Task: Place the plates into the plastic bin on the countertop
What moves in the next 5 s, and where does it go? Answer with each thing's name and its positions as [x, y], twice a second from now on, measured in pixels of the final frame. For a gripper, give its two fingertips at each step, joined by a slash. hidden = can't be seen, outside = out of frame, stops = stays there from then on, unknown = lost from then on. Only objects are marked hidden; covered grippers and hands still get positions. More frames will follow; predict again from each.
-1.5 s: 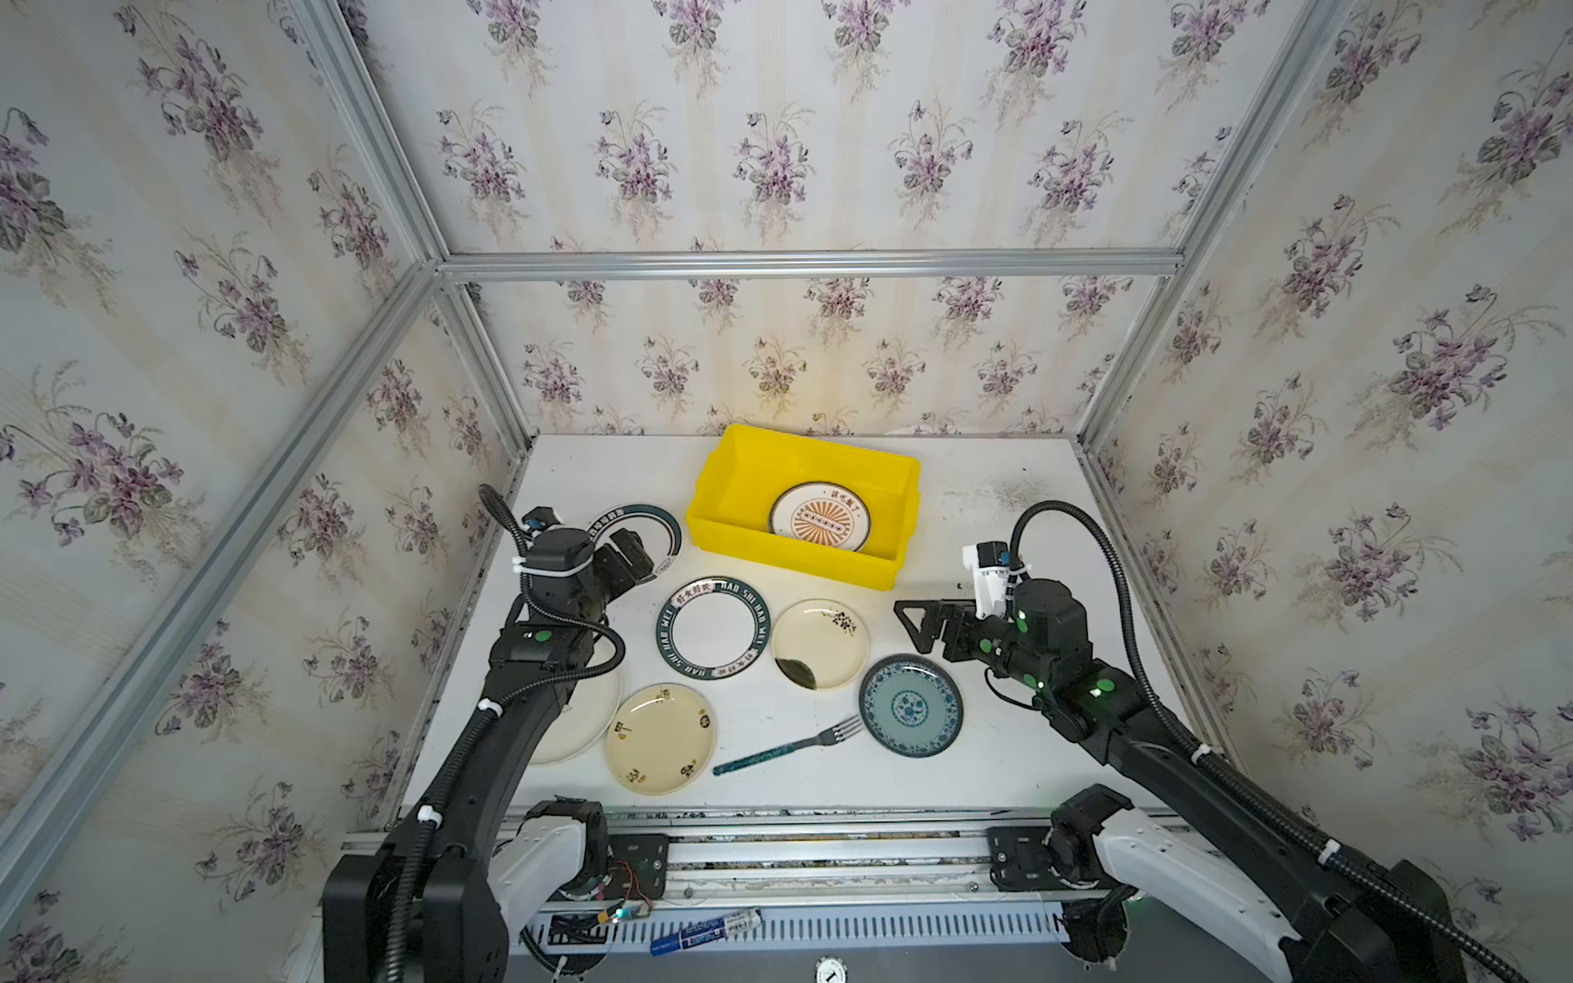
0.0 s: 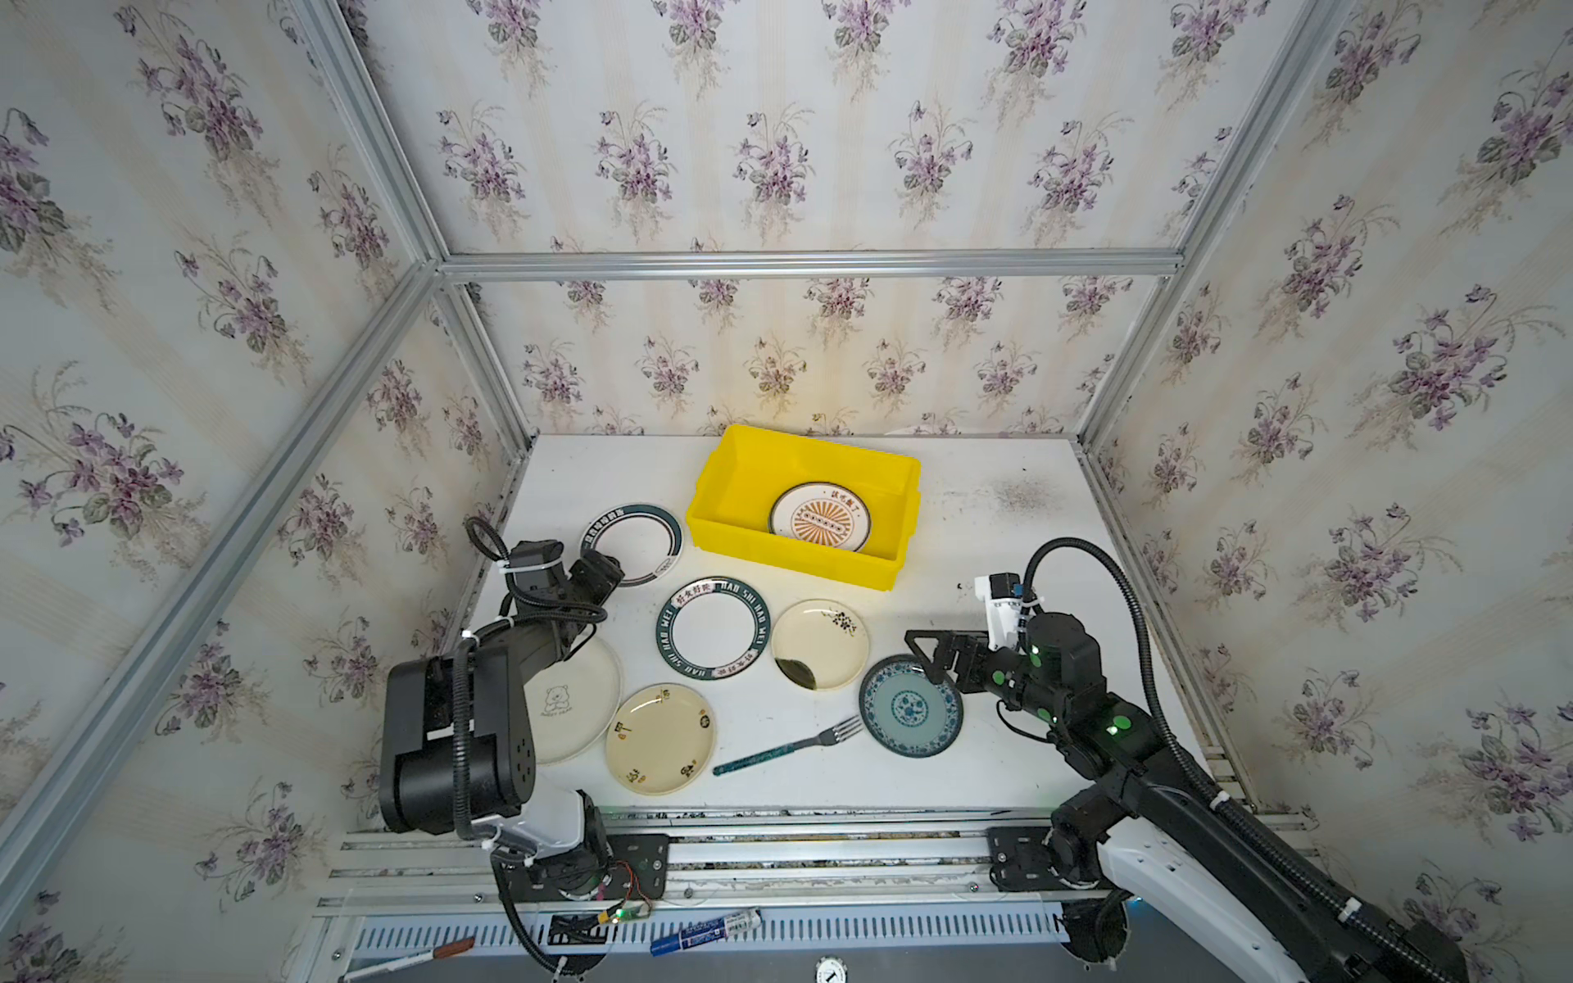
white plate with green and red rim: [632, 543] [632, 543] [632, 543] [632, 543] [634, 539] [630, 534] [624, 528] [627, 518] [666, 490] [738, 498] [774, 500]
robot's left gripper: [589, 596]/[616, 562] [594, 592]/[614, 565] [600, 592]/[612, 572] [601, 583]/[610, 568] [603, 578]/[608, 570] [605, 566]/[607, 564] [597, 567]/[598, 565] [581, 549]/[583, 546] [610, 513]/[612, 511] [694, 516]/[697, 515] [741, 490]/[744, 489]

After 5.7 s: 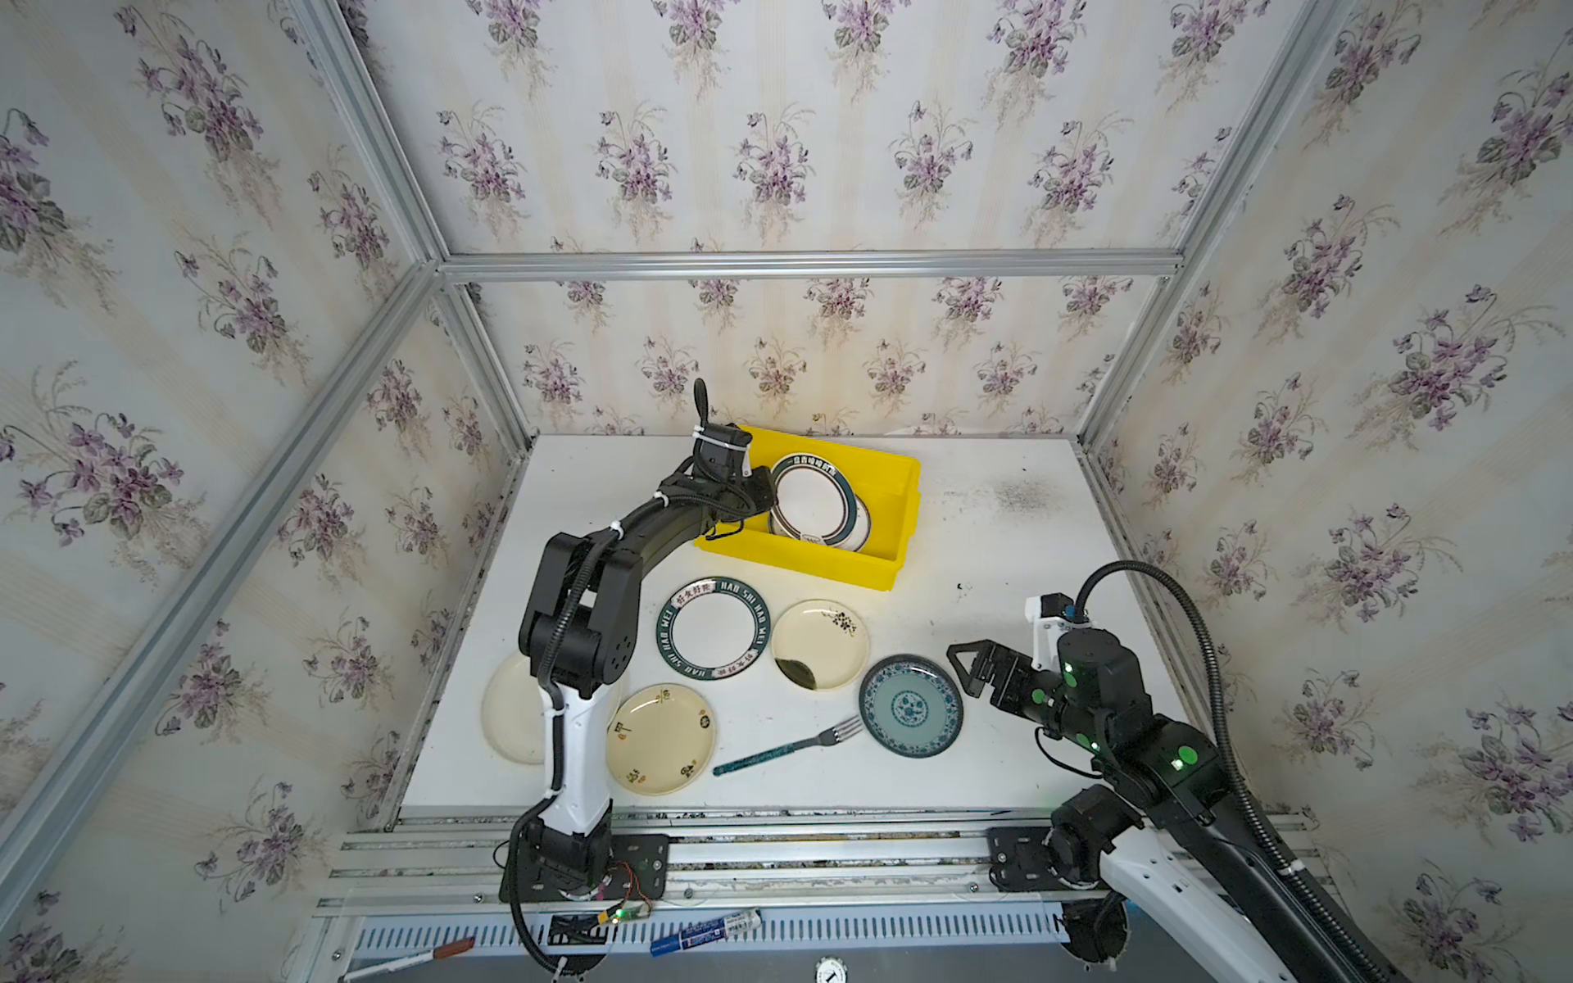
robot's left gripper: [769, 492]/[773, 491] [764, 492]/[806, 484] [761, 476]/[814, 470] [745, 505]/[802, 500] [702, 558]/[762, 553] [683, 599]/[742, 600] [697, 623]/[751, 632] stops
robot's right gripper: [948, 650]/[995, 668] [951, 659]/[1006, 676] [951, 674]/[1009, 688] [944, 687]/[999, 701] [943, 690]/[996, 705] [943, 701]/[994, 722] [935, 708]/[973, 727] [932, 700]/[964, 717] [931, 693]/[960, 708] [943, 700]/[970, 713] [943, 702]/[958, 709]

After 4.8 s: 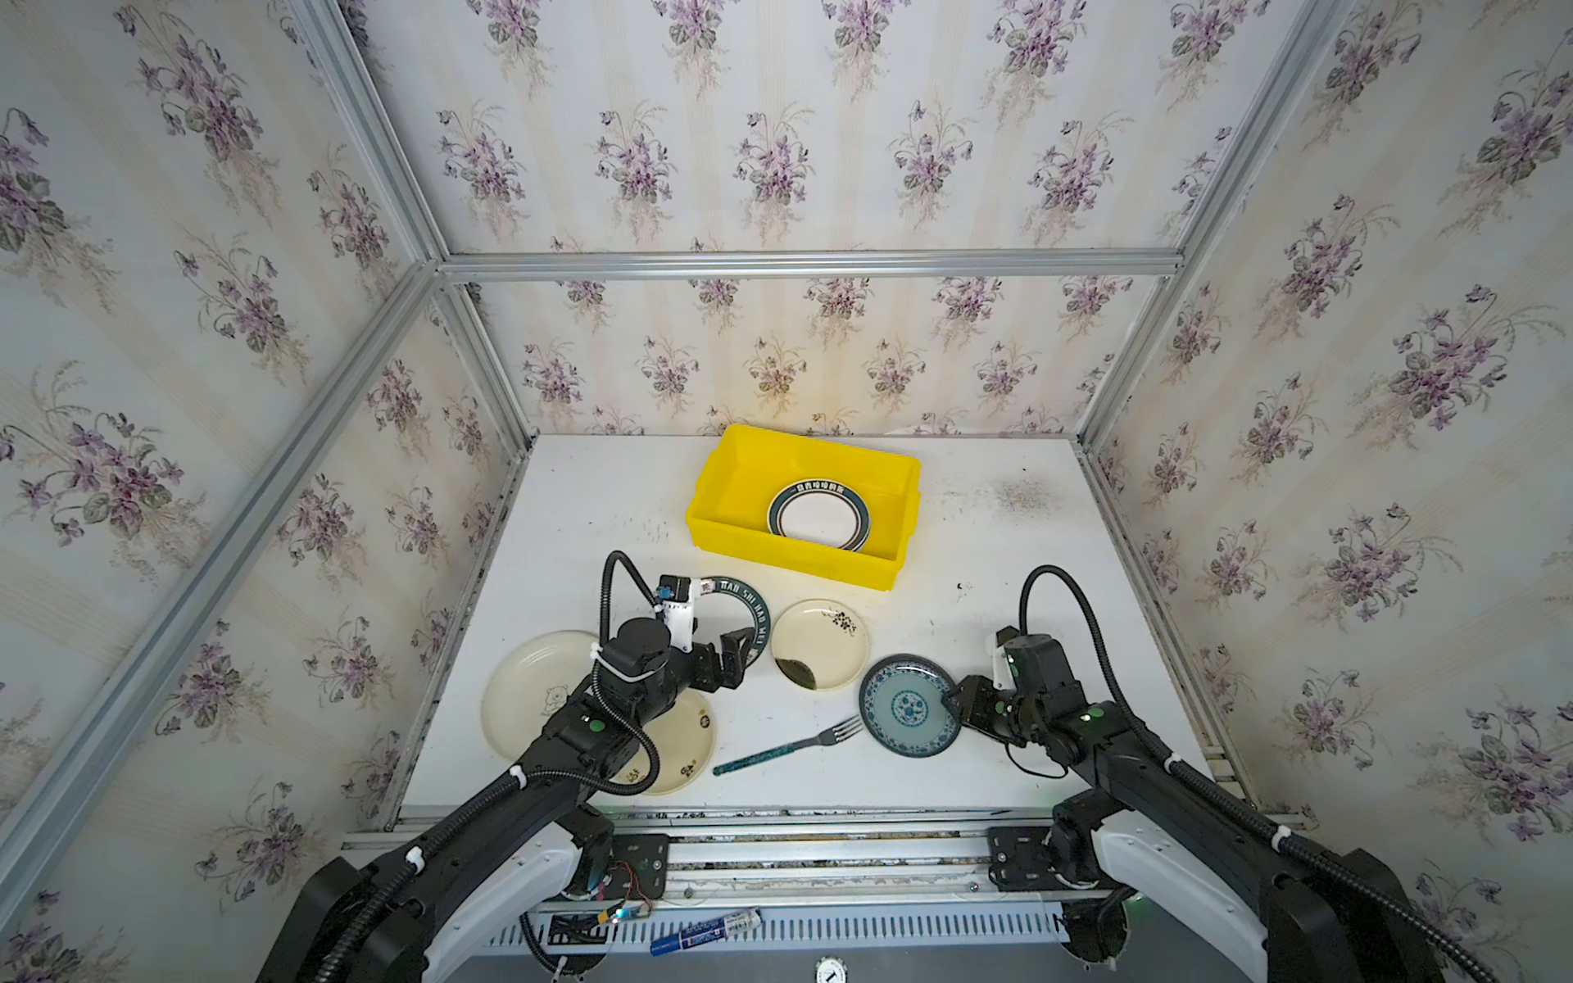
blue patterned plate: [909, 705] [913, 698] [919, 691] [929, 686] [934, 659] [939, 629] [919, 578] [890, 526] [843, 499] [820, 501] [821, 512]
robot's right gripper: [942, 701]/[963, 711] [950, 703]/[959, 707] [956, 701]/[961, 704] [972, 695]/[976, 698] [978, 667]/[983, 670] [983, 637]/[988, 639] [966, 585]/[970, 587] [937, 532]/[941, 534] [880, 484]/[885, 486] [861, 501]/[865, 503] [841, 478]/[890, 493]

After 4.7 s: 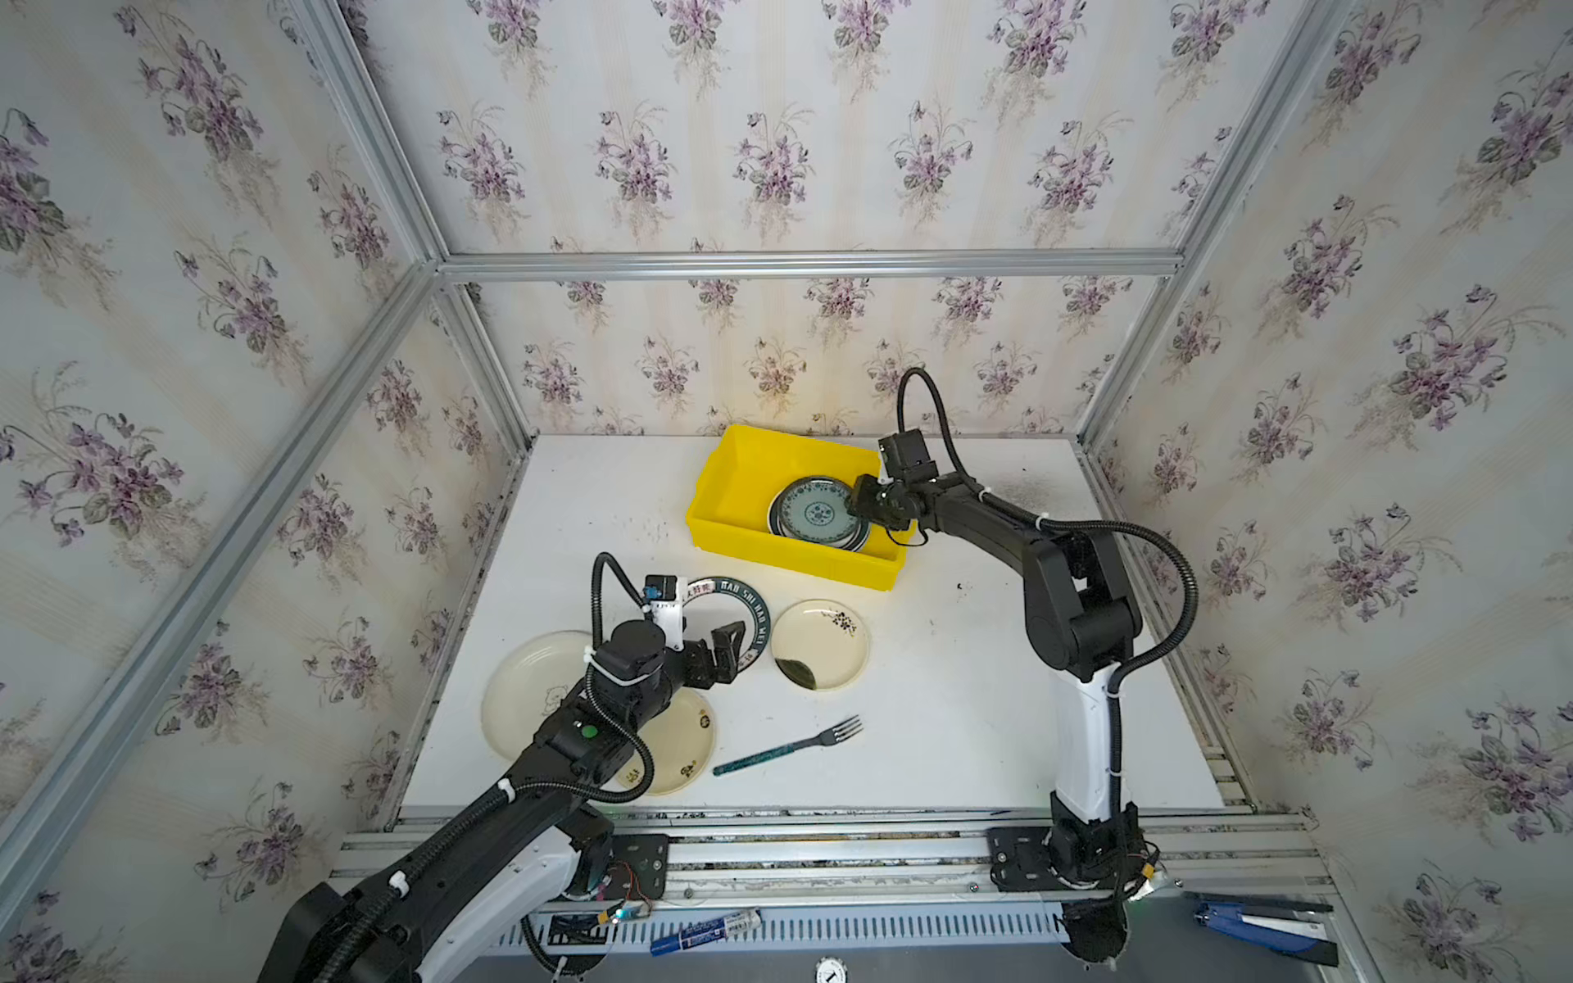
large cream plate: [553, 695] [553, 695] [553, 695] [553, 695] [553, 695] [552, 693] [549, 685] [545, 673] [543, 646] [540, 627] [536, 617]
robot's left gripper: [687, 620]/[743, 626] [662, 620]/[721, 612] [619, 682]/[680, 656] [591, 738]/[651, 697] [584, 768]/[633, 712] [563, 765]/[601, 703] [567, 756]/[597, 704] [565, 739]/[589, 701] [561, 706]/[579, 682] [567, 671]/[576, 659] [568, 658]/[577, 647]
robot's right gripper: [845, 499]/[870, 508] [846, 469]/[895, 485] [859, 512]/[912, 516] [860, 553]/[908, 553] [871, 569]/[920, 566] [877, 579]/[927, 574] [885, 581]/[936, 576] [889, 581]/[942, 577] [897, 582]/[951, 580] stops

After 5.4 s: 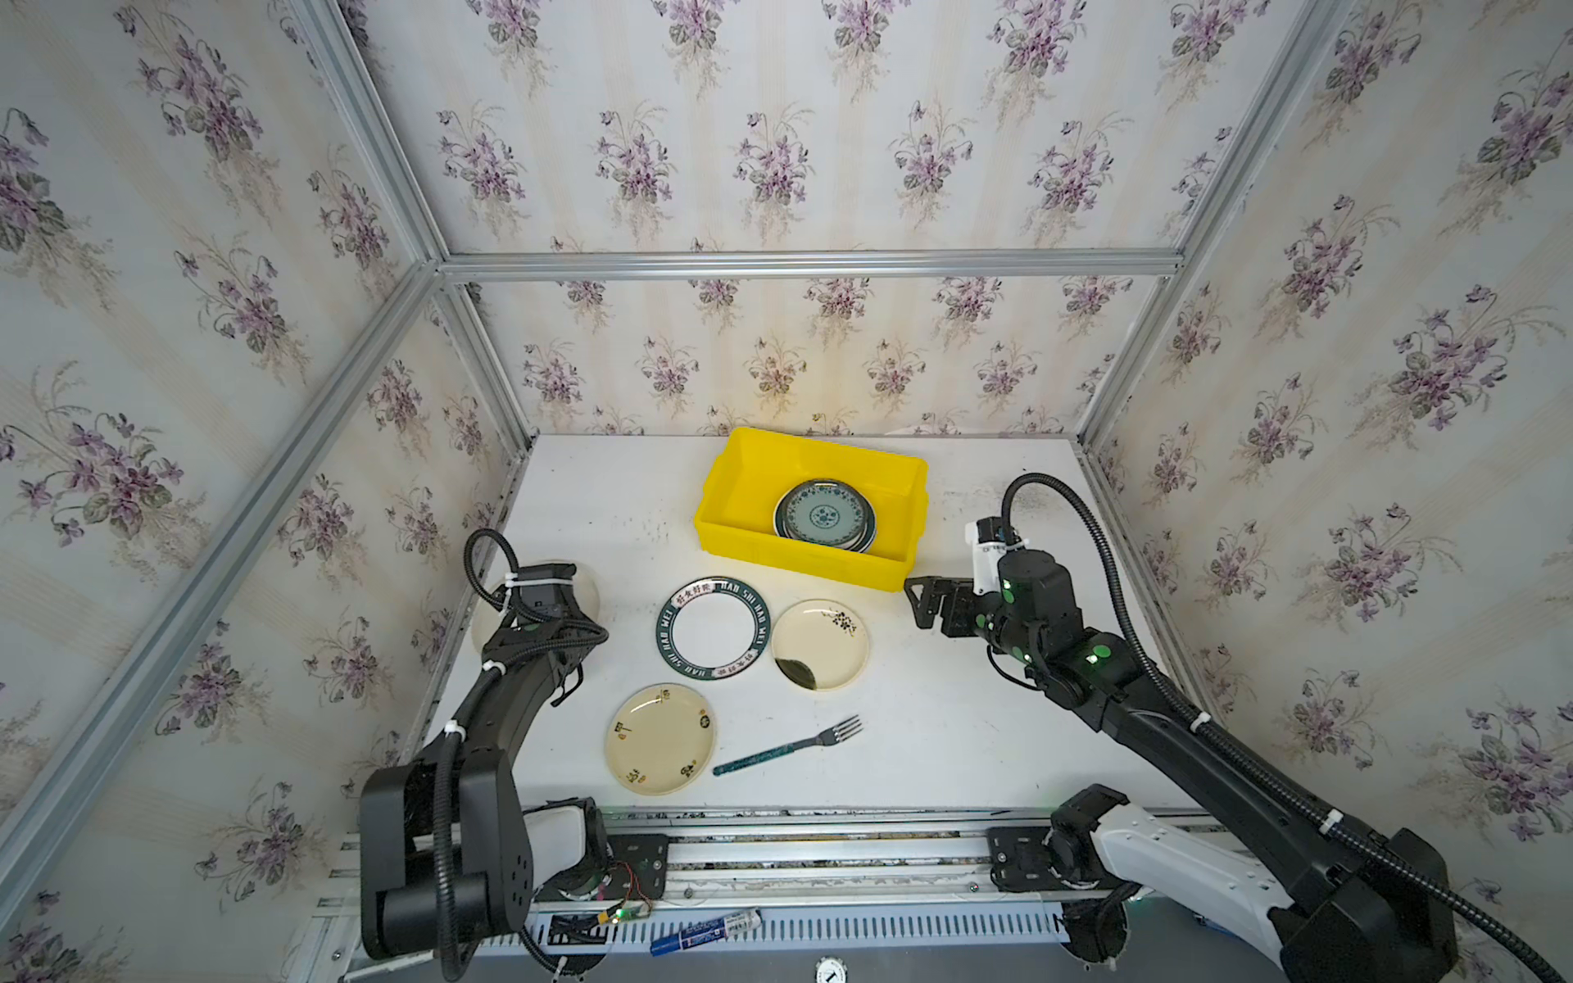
large cream plate: [536, 617] [523, 617] [519, 619] [519, 617] [521, 611] [522, 608] [528, 610] [534, 619] [556, 598] [590, 555] [739, 473]
robot's left gripper: [555, 661]/[580, 633] [569, 654]/[602, 625] [581, 632]/[614, 607] [571, 608]/[611, 585] [575, 599]/[612, 579] [576, 605]/[607, 588] [581, 609]/[602, 596] [591, 597]/[596, 594] [600, 592]/[604, 589] [652, 517]/[656, 516] [804, 476]/[807, 477]
robot's right gripper: [906, 582]/[962, 583] [902, 586]/[956, 587] [901, 582]/[955, 583] [901, 581]/[956, 582] [914, 575]/[970, 575] [919, 576]/[975, 576] [920, 575]/[977, 576] [921, 575]/[978, 577] [922, 575]/[978, 578] [928, 575]/[984, 580] [952, 581]/[1009, 587]

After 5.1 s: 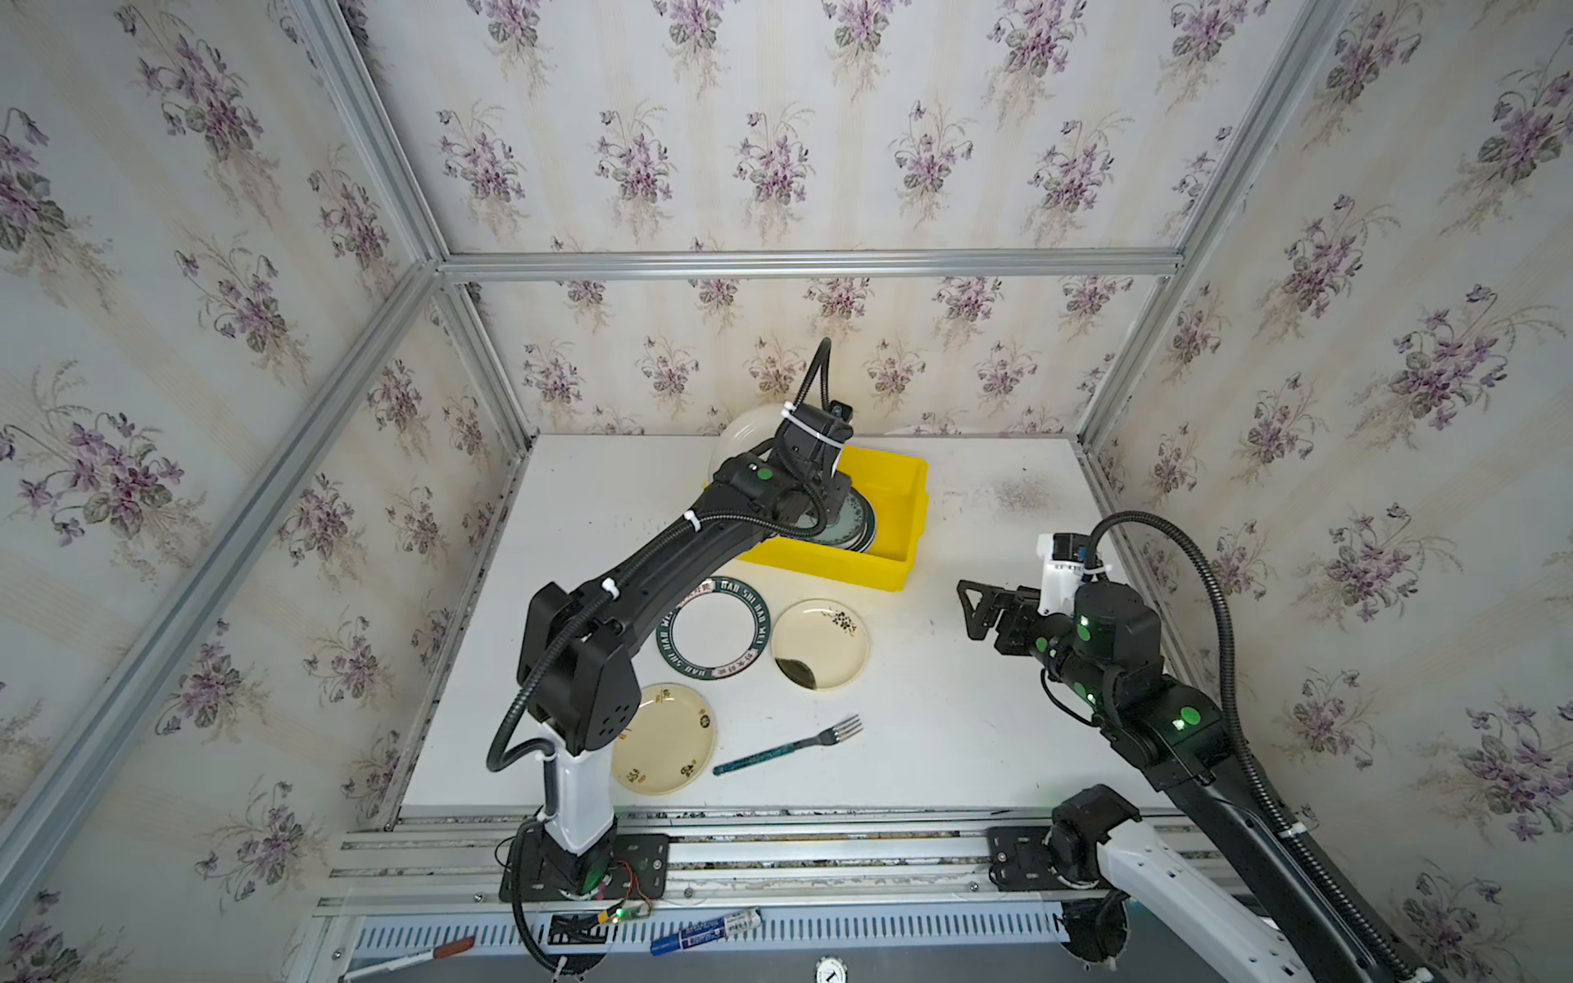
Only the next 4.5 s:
large cream plate: [769, 457] [790, 471] [811, 485] [829, 499] stops
robot's left gripper: [819, 479]/[822, 480] [869, 491]/[871, 493] [875, 510]/[878, 511] [873, 514]/[876, 516] [851, 491]/[900, 515] [819, 481]/[879, 503] [747, 532]/[814, 543] [701, 615]/[764, 622] [734, 642]/[789, 663] [765, 619]/[817, 654]
robot's right gripper: [961, 584]/[1019, 590] [978, 595]/[1039, 604] [980, 600]/[1041, 610] [978, 602]/[1039, 612] [970, 602]/[1030, 611] [956, 612]/[1015, 620] [929, 644]/[980, 653] [898, 656]/[939, 673] [881, 653]/[917, 673] [878, 652]/[915, 671]

